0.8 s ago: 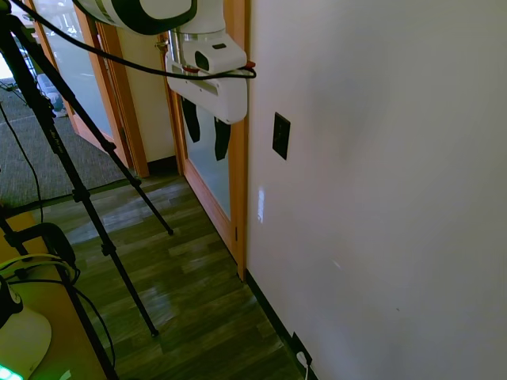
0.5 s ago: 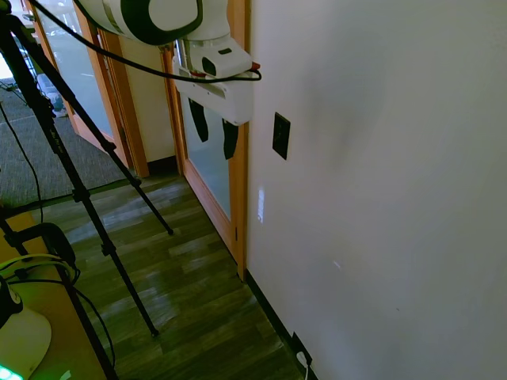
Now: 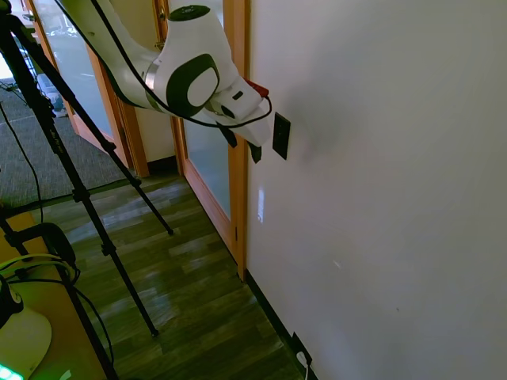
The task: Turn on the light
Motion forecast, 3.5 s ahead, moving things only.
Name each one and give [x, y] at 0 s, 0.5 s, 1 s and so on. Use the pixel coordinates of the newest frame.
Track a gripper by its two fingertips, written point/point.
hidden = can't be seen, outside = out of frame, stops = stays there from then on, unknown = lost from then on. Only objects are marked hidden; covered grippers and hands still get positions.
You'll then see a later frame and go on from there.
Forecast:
robot gripper: [234, 147]/[257, 163] [248, 139]/[271, 155] [260, 136]/[282, 150] [269, 139]/[283, 148] [275, 140]/[282, 144] [276, 140]/[279, 143] [272, 141]/[275, 143] [268, 141]/[272, 144]

